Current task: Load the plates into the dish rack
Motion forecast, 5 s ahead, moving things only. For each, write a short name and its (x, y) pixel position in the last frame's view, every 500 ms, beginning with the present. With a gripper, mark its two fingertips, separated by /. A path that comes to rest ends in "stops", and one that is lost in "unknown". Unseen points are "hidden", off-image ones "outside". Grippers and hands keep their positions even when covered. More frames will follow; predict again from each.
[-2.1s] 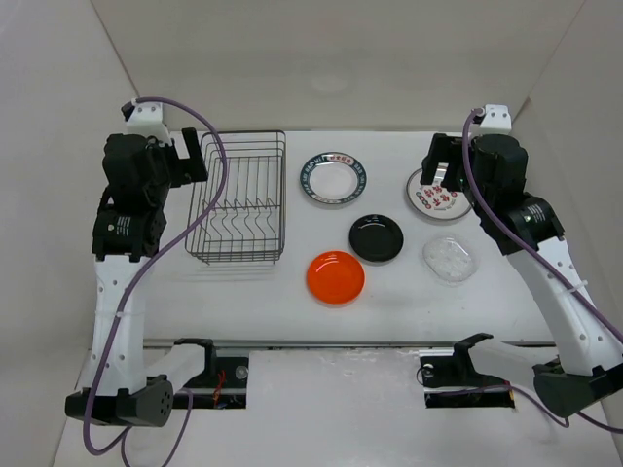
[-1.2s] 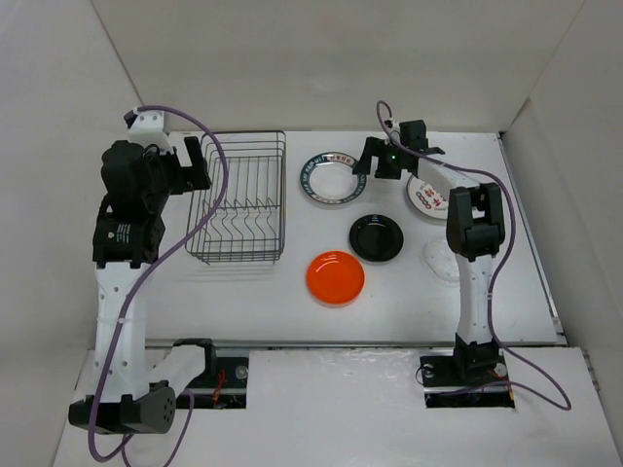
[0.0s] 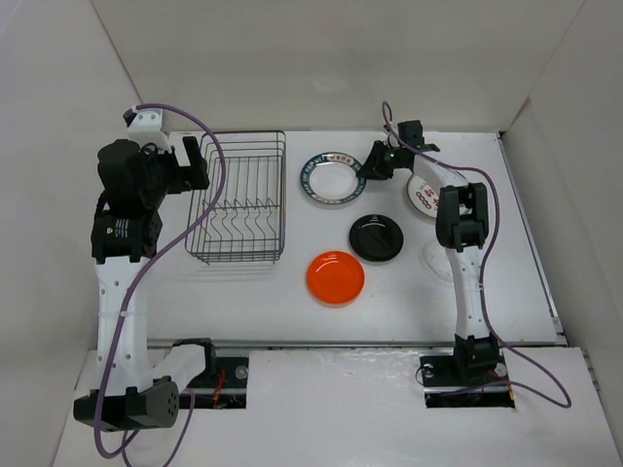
white plate with green rim: (333, 178) (350, 164) (336, 136) (315, 146) (240, 153) (191, 182) (191, 197) (193, 192) (205, 201) (210, 208) (207, 208)
robot's left gripper: (160, 161)/(204, 161) (178, 160)/(218, 161) (242, 125)/(271, 137) (290, 142)/(294, 144) (234, 146)/(237, 146) (166, 198)/(169, 198) (171, 200)/(174, 200) (171, 189)/(174, 189) (186, 198)/(189, 198) (181, 197)/(206, 197) (180, 146)/(221, 150)
robot's right gripper: (357, 176)/(361, 178) (372, 172)/(372, 172) (380, 122)/(380, 122) (344, 137)/(344, 137) (334, 140)/(358, 138) (341, 153)/(369, 151) (353, 158)/(380, 158) (352, 158)/(379, 158) (358, 162)/(386, 163) (456, 173)/(482, 191) (459, 204)/(477, 221)

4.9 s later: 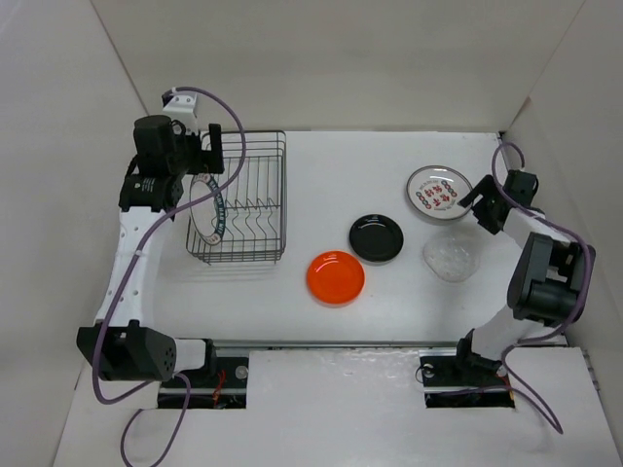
white plate with red characters: (439, 193) (438, 191) (432, 182) (422, 175) (376, 160) (329, 164) (279, 176) (212, 189) (211, 193) (220, 207) (217, 208)
robot's left gripper: (179, 149)/(220, 152) (192, 149)/(230, 156) (192, 148)/(230, 154) (218, 143)/(250, 153) (289, 148)/(307, 162) (304, 158)/(305, 158) (229, 155)/(231, 156) (189, 190)/(191, 190) (191, 190)/(193, 190) (197, 202)/(208, 202) (194, 195)/(232, 197)
robot's right gripper: (461, 203)/(479, 220) (456, 200)/(467, 211) (463, 197)/(463, 197) (456, 179)/(456, 179) (392, 161)/(392, 161) (366, 160)/(367, 160) (360, 154)/(381, 157) (363, 165)/(386, 170) (370, 162)/(395, 167) (395, 189)/(418, 191) (390, 225)/(402, 227)

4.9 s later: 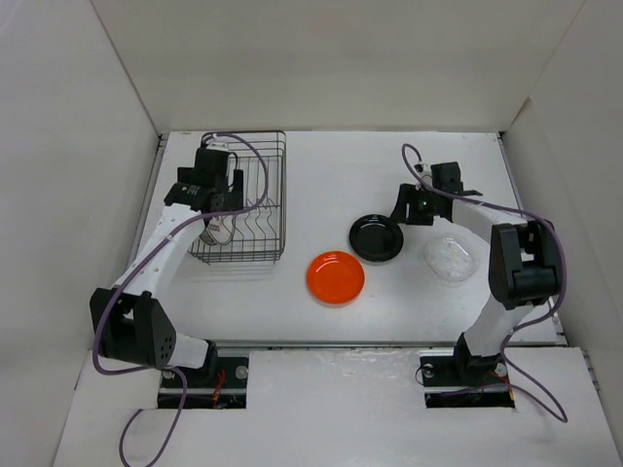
black plate: (376, 238) (372, 238) (366, 227) (353, 191) (348, 182) (348, 184) (349, 185) (345, 182) (341, 179) (319, 173) (267, 166)
robot's left gripper: (193, 203)/(229, 204) (190, 173)/(231, 175) (210, 163)/(249, 170) (283, 155)/(309, 168) (311, 168)/(331, 181) (298, 148)/(324, 161) (298, 146)/(325, 159) (304, 147)/(330, 161) (318, 161)/(323, 164) (326, 171)/(329, 173) (280, 155)/(283, 155)
robot's right gripper: (389, 220)/(405, 221) (394, 232)/(397, 233) (397, 226)/(397, 226) (387, 178)/(387, 178) (373, 176)/(373, 176) (375, 179)/(375, 179) (378, 180)/(378, 180) (378, 176)/(378, 176) (369, 175)/(369, 175) (366, 169)/(366, 169) (357, 172)/(378, 173)

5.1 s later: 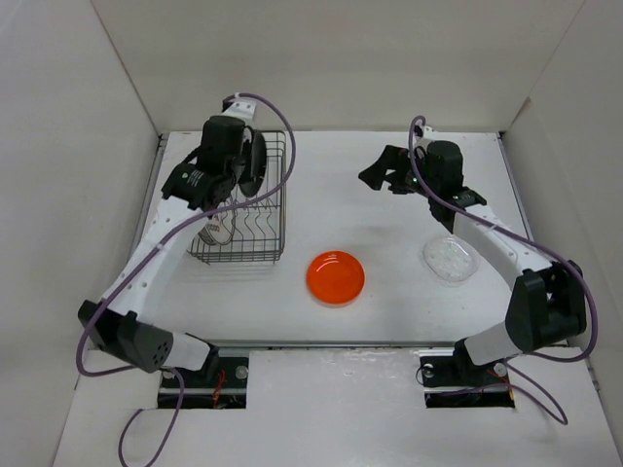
black plate: (252, 163) (236, 198) (238, 207) (243, 213) stops
orange plate: (335, 277) (335, 277) (335, 277) (334, 278) (330, 279) (329, 259) (333, 230) (336, 217) (307, 190) (261, 169) (251, 187)
robot's left gripper: (240, 163)/(244, 164) (218, 196)/(221, 196) (228, 202)/(231, 203) (219, 201)/(254, 207) (214, 150)/(255, 155) (218, 159)/(258, 167) (297, 179)/(320, 198) (314, 194)/(329, 209) (294, 185)/(296, 186) (233, 172)/(235, 173) (231, 186)/(233, 186)
robot's right gripper: (360, 174)/(383, 177) (361, 183)/(387, 186) (364, 184)/(390, 185) (363, 246)/(385, 244) (348, 271)/(359, 269) (349, 266)/(349, 266) (359, 207)/(359, 207) (367, 209)/(367, 209) (360, 210)/(387, 207) (361, 216)/(390, 216) (363, 218)/(392, 218)

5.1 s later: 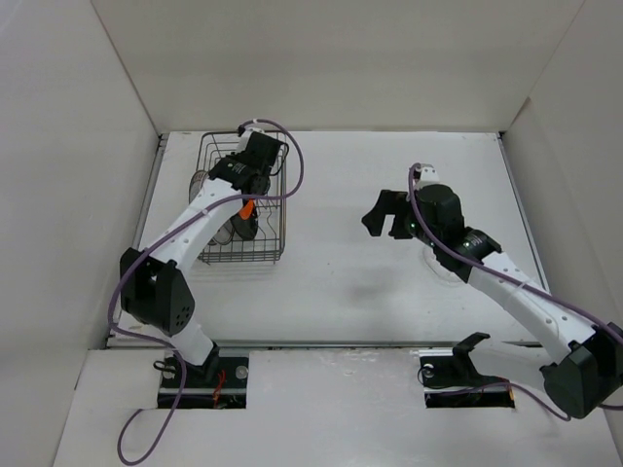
orange plate: (249, 192) (253, 204) (254, 211) stops
clear glass plate: (451, 259) (451, 259) (451, 259) (450, 258) (445, 252) (440, 238) (434, 215) (426, 196) (411, 196) (393, 188) (349, 169)
robot's left gripper: (233, 189)/(235, 189) (239, 198)/(253, 201) (245, 172)/(283, 178) (272, 134)/(309, 145) (275, 128)/(311, 138) (276, 127)/(312, 138) (308, 126)/(336, 142) (354, 159)/(373, 169) (385, 180)/(403, 195) (390, 185)/(391, 186) (333, 163)/(336, 164)
robot's right gripper: (364, 218)/(393, 218) (415, 217)/(445, 230) (464, 242)/(485, 270) (461, 258)/(476, 280) (455, 272)/(464, 283) (457, 263)/(457, 263) (457, 226)/(457, 226) (452, 211)/(452, 211) (437, 204)/(437, 204) (428, 202)/(428, 202) (417, 194)/(440, 202)

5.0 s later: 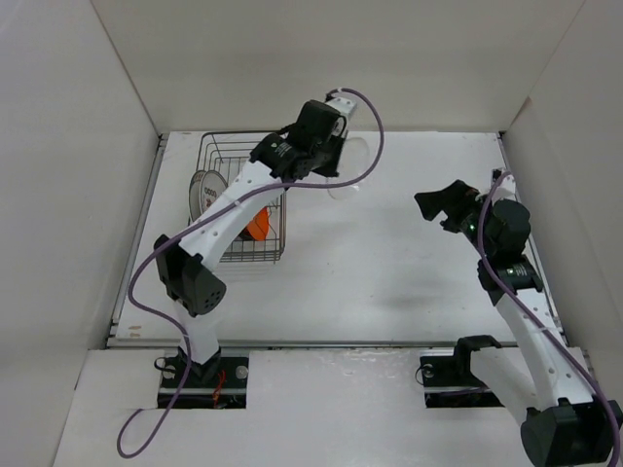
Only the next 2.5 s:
clear glass plate: (348, 168) (273, 185) (264, 196) (264, 206) (266, 212) (266, 213)
robot's left gripper: (333, 163)/(336, 164) (233, 171)/(237, 171) (250, 186)/(254, 187) (254, 196)/(257, 197) (246, 192)/(279, 198) (184, 126)/(232, 124)
robot's right gripper: (417, 194)/(440, 202) (413, 199)/(437, 210) (416, 201)/(440, 213) (415, 202)/(440, 213) (414, 204)/(439, 215) (432, 169)/(465, 177)

